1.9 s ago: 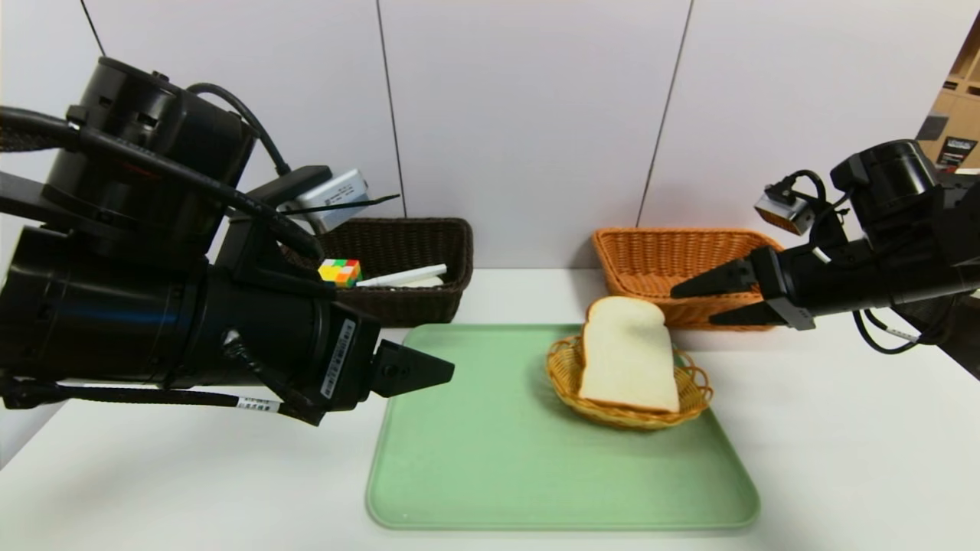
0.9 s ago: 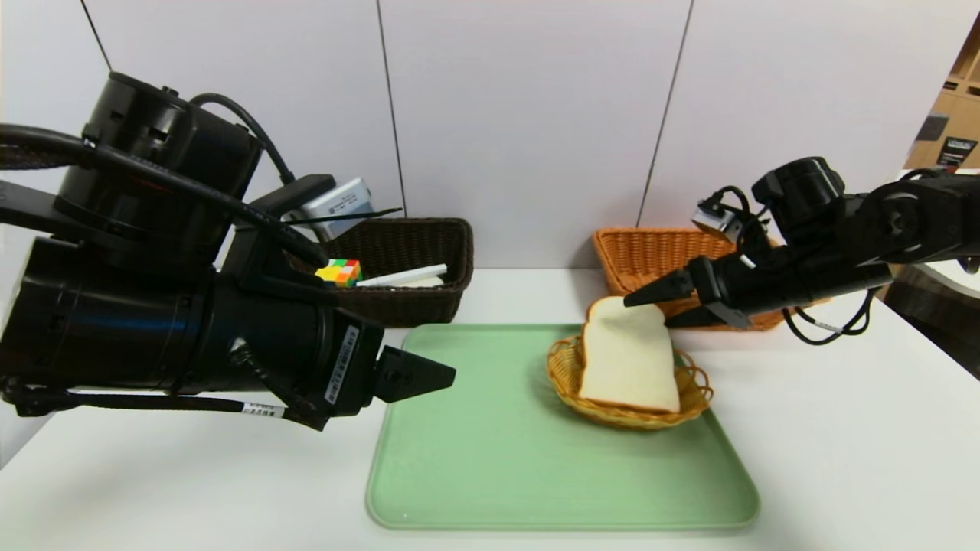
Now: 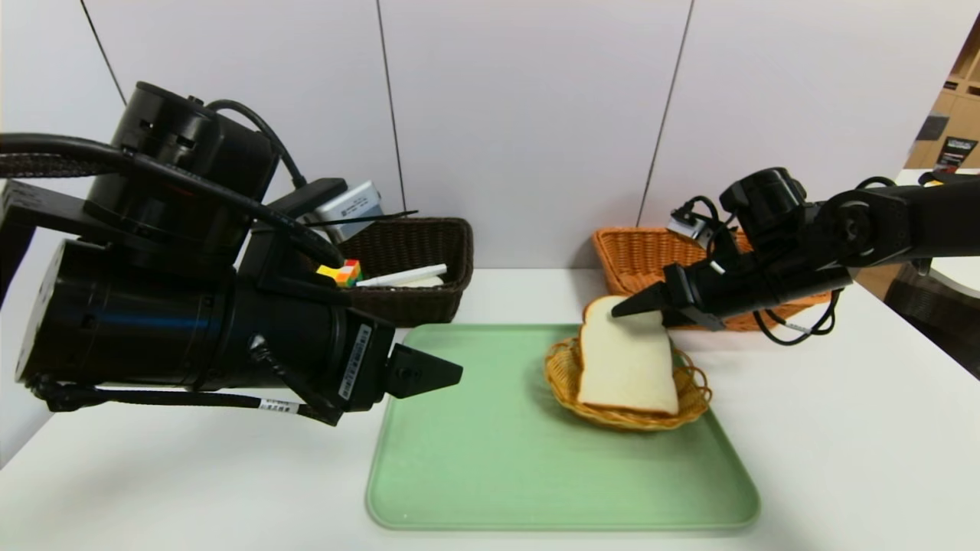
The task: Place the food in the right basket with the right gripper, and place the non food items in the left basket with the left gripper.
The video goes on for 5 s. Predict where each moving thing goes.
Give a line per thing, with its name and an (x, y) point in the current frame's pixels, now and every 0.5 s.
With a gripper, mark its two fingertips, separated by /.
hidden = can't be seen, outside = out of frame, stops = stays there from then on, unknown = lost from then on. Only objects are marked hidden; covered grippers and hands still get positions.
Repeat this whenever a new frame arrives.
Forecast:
slice of white bread: (628, 357) (622, 351) (634, 335) (668, 277) (701, 219) (741, 221) (755, 207) (755, 218) (745, 238) (735, 248) (724, 258)
robot's left gripper: (379, 336)/(457, 369) (381, 336)/(458, 369) (381, 332)/(458, 365) (386, 323)/(464, 354) (388, 319)/(466, 351) (390, 321)/(468, 352) (401, 315)/(479, 346) stops
robot's right gripper: (620, 315)/(643, 325) (634, 315)/(637, 317) (643, 295)/(647, 297) (666, 243)/(669, 246) (718, 180)/(722, 182) (744, 185)/(750, 183) (751, 171)/(758, 167) (738, 198)/(744, 194) (729, 208)/(734, 202) (716, 220)/(720, 216) (705, 233)/(725, 211)

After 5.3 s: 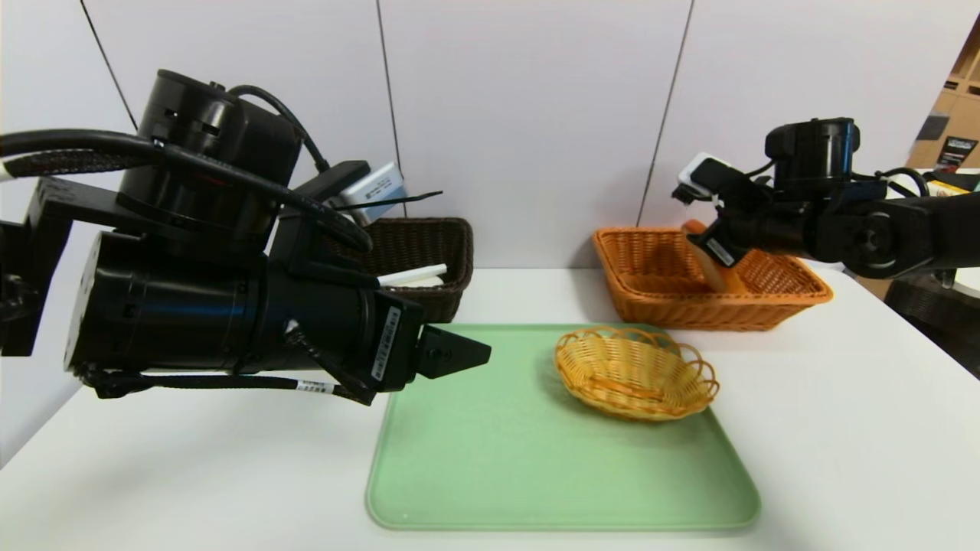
slice of white bread: (717, 263) (680, 282) stops
robot's left gripper: (407, 318)/(486, 349) (408, 315)/(487, 347) (407, 301)/(488, 332) (359, 254)/(442, 274) (204, 207)/(289, 205) (55, 252)/(152, 251) outside/(86, 390) outside/(39, 485) outside/(37, 549) outside outside
robot's right gripper: (699, 237)/(729, 204) (696, 226)/(744, 186) (705, 167)/(773, 141) (756, 141)/(840, 139) (840, 151)/(941, 155) (919, 193)/outside outside outside outside outside outside

